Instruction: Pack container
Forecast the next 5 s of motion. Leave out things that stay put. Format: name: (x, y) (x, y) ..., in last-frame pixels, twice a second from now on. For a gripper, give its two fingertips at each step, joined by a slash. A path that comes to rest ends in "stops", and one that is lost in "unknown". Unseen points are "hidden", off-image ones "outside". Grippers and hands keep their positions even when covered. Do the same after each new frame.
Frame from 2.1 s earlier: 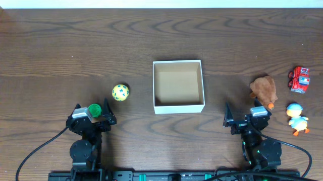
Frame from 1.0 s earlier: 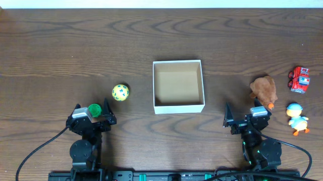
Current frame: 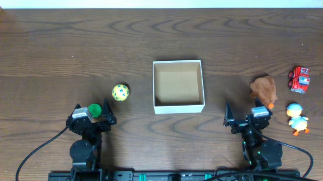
red toy fire truck: (299, 79) (299, 79) (299, 79) (299, 79) (299, 79) (299, 79) (299, 79) (299, 80) (298, 80) (281, 67) (260, 52)
robot's left gripper: (79, 104)/(105, 100) (79, 104)/(105, 100) (86, 107)/(110, 101) (81, 98)/(108, 92) (79, 94)/(107, 90) (80, 95)/(108, 90) stops
robot's right gripper: (227, 103)/(254, 99) (227, 103)/(253, 100) (224, 105)/(249, 104) (245, 79)/(272, 81) (290, 58)/(317, 69) (290, 64)/(315, 73) (295, 71)/(319, 79) (290, 78)/(310, 85) (293, 78)/(307, 83) (295, 77)/(306, 81) (298, 61)/(310, 64)

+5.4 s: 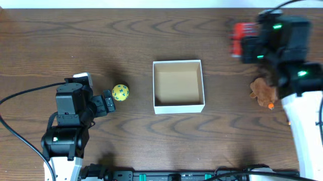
red toy fire truck: (244, 40) (195, 69) (185, 77) (186, 80) stops
brown plush animal: (264, 92) (264, 92) (264, 92) (264, 92) (264, 92) (264, 92) (264, 92) (258, 81) (236, 67) (202, 74) (167, 80)
robot's right gripper: (243, 40)/(256, 40) (183, 70)/(193, 70) (182, 74)/(191, 75) (181, 75)/(197, 75) (182, 66)/(199, 65) (266, 56)/(292, 66) (262, 84)/(277, 88) (264, 89)/(264, 89) (228, 48)/(229, 48) (172, 68)/(173, 68) (169, 76)/(169, 76)

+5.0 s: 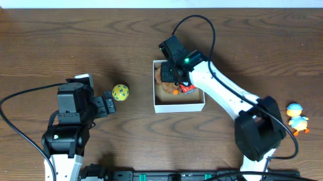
toy duck with blue hat: (297, 119) (297, 119) (297, 119) (297, 119) (297, 120) (294, 119) (253, 74) (203, 70) (174, 91) (172, 96) (170, 102)
robot's right gripper: (169, 76)/(169, 76) (164, 77)/(174, 77) (228, 44)/(255, 54) (298, 90)/(318, 111) (286, 107)/(303, 125) (289, 117)/(289, 117) (277, 69)/(277, 69) (193, 77)/(193, 77) (175, 100)/(178, 98) (177, 97)/(187, 92) (189, 76)/(191, 75)

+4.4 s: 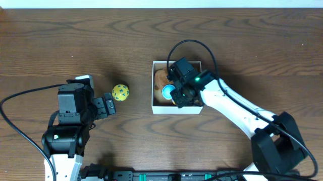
toy duck with blue hat: (172, 95) (170, 102) stops
yellow ball with blue letters: (120, 93) (120, 93) (120, 93) (120, 93) (120, 93) (120, 94) (119, 95) hidden hidden (165, 95) (165, 95)
robot's left gripper: (83, 100)/(110, 96) (83, 100)/(110, 96) (84, 100)/(111, 96) (85, 78)/(112, 73) (106, 88)/(129, 86) (111, 93)/(128, 91) (114, 95)/(123, 94) (133, 71)/(142, 72) (162, 90)/(170, 93) (153, 88)/(175, 97) (95, 81)/(124, 76)
robot's right gripper: (175, 100)/(185, 95) (186, 77)/(187, 77) (245, 62)/(251, 65) (258, 70)/(282, 83) (255, 74)/(278, 86) stops

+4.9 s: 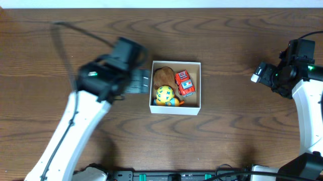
green round ridged toy: hidden (94, 110) (94, 110) (96, 109) (97, 109) (98, 109) hidden hidden hidden (180, 98) (180, 97)
robot's left gripper: (112, 78)/(141, 80) (74, 103)/(96, 87) (87, 115)/(106, 101) (91, 115)/(106, 104) (93, 114)/(104, 106) (94, 114)/(103, 107) (96, 105)/(106, 100) (151, 82)/(161, 84) (174, 99)/(182, 102) (171, 87)/(174, 89) (167, 93)/(168, 93)

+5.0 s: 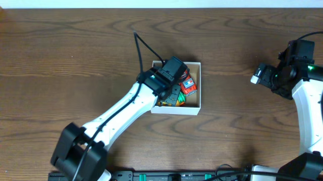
yellow ball with blue letters: hidden hidden hidden (167, 94) (169, 96) (176, 92) (179, 90) (177, 91) (171, 94) (171, 96) (181, 99)
robot's left gripper: (167, 93)/(168, 93) (173, 99)/(173, 100) (166, 90)/(167, 91) (156, 84)/(157, 84) (159, 97)/(160, 97) (170, 100)/(170, 100) (176, 98)/(176, 99) (170, 82)/(170, 82) (167, 80)/(167, 80) (166, 90)/(166, 90) (181, 100)/(182, 100)

